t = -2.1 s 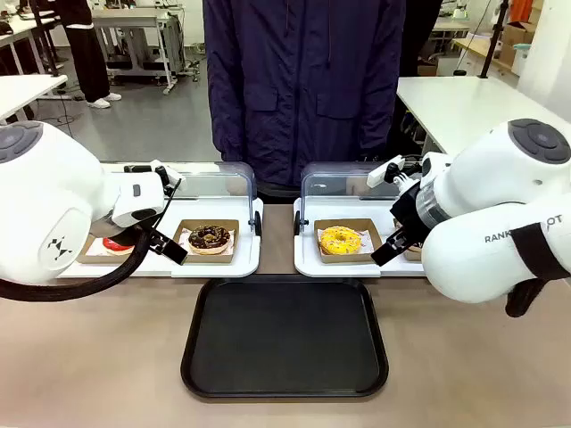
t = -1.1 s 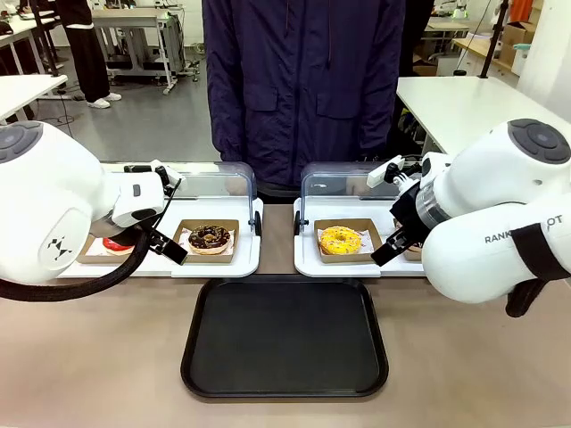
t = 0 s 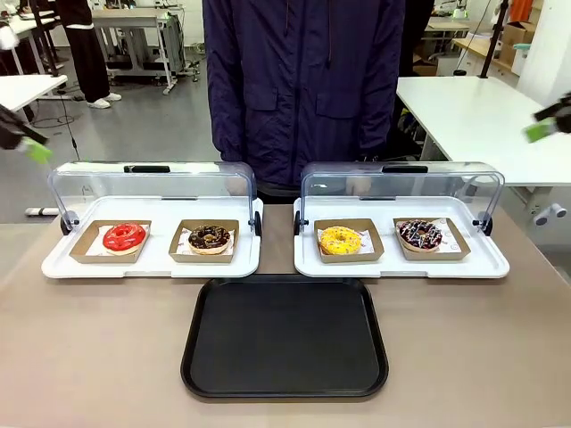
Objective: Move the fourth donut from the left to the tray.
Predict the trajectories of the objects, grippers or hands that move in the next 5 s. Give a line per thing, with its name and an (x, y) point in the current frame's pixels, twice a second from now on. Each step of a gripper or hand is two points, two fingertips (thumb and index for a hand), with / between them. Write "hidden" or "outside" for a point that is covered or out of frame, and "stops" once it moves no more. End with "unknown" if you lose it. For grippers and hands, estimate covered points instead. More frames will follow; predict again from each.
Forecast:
robot's left gripper: (70, 175)/(66, 159) outside outside outside stops
robot's right gripper: (521, 124)/(508, 137) outside outside outside stops

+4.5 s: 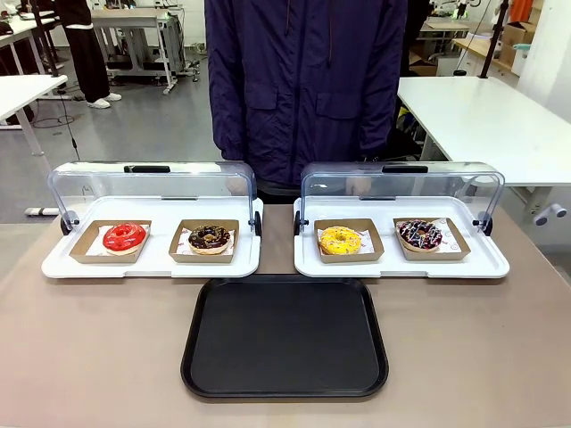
human hand on the left: (244, 191)/(237, 196) (244, 191)/(237, 196) (244, 191)/(237, 196) (244, 191)/(237, 196) (243, 191)/(236, 196) (243, 191)/(236, 196) (243, 191)/(236, 196) (243, 191)/(236, 196) (243, 191)/(236, 196) (238, 191)/(231, 196) (225, 191)/(218, 196)
human hand on the right: (349, 192)/(357, 197) (349, 192)/(357, 197) (349, 192)/(357, 197) (348, 192)/(356, 197) (348, 192)/(356, 197) (347, 192)/(355, 197) (353, 184)/(358, 190) (395, 142)/(389, 157) (453, 114)/(454, 141) (440, 146)/(444, 170) (440, 146)/(442, 169)

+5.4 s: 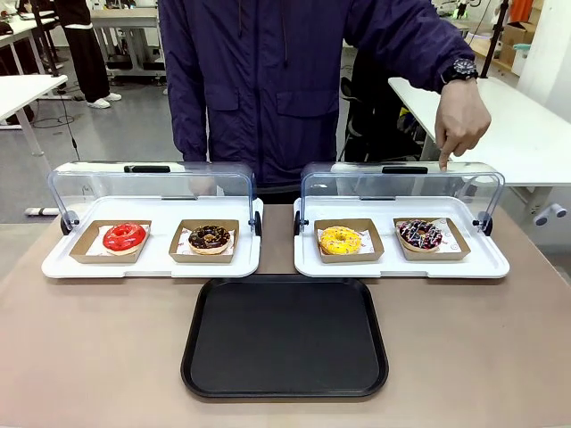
human hand on the left: (210, 191)/(203, 196) (225, 191)/(218, 196) (236, 191)/(229, 196) stops
robot's right gripper: outside outside outside (498, 166)/(508, 196) (471, 205)/(478, 237) (463, 212)/(469, 245) (464, 213)/(469, 246) (458, 225)/(464, 259) (456, 229)/(463, 263) (453, 229)/(460, 262) (453, 243)/(456, 257)

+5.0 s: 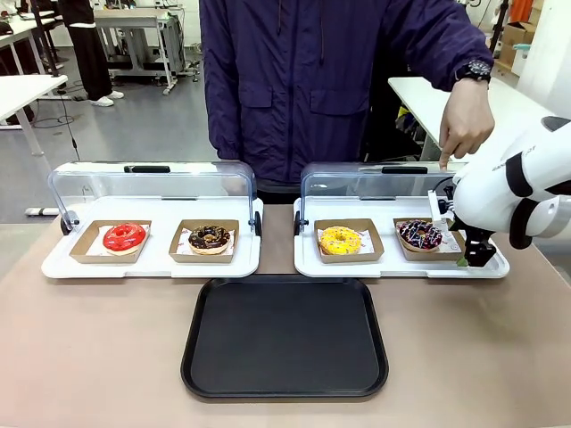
chocolate donut with white drizzle in cardboard box: (430, 238) (430, 237) (429, 234) (431, 234) (429, 226) (425, 214) (406, 217) (377, 221) (337, 243) (297, 281) (285, 300)
human hand on the right: (443, 146)/(442, 169) (441, 146)/(442, 169) (441, 146)/(442, 169) (363, 160)/(369, 172) (351, 187)/(358, 194) stops
robot's right gripper: (453, 243)/(456, 257) (456, 242)/(460, 260) (456, 254)/(456, 256) (457, 254)/(457, 255) (457, 248)/(457, 249) (455, 236)/(455, 237) (442, 243)/(442, 244) (413, 245)/(413, 246) (372, 269)/(372, 270) (333, 308)/(333, 308) (320, 328)/(320, 329)

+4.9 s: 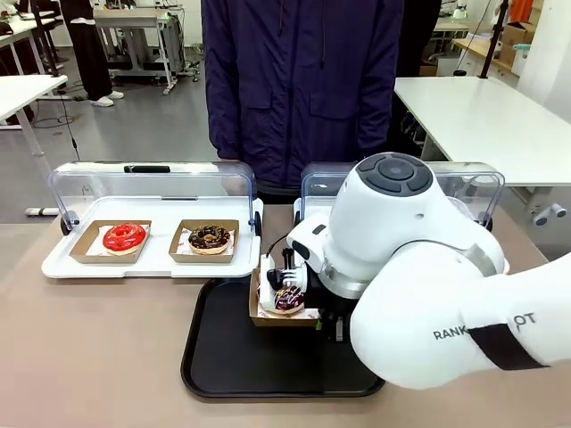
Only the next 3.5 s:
chocolate donut with white drizzle in cardboard box: (285, 298) (281, 309) (281, 316) stops
robot's right gripper: (322, 325)/(322, 326) (317, 337)/(317, 338) (316, 347)/(316, 348) (315, 323)/(319, 370) (311, 315)/(314, 348) (315, 293)/(319, 345) stops

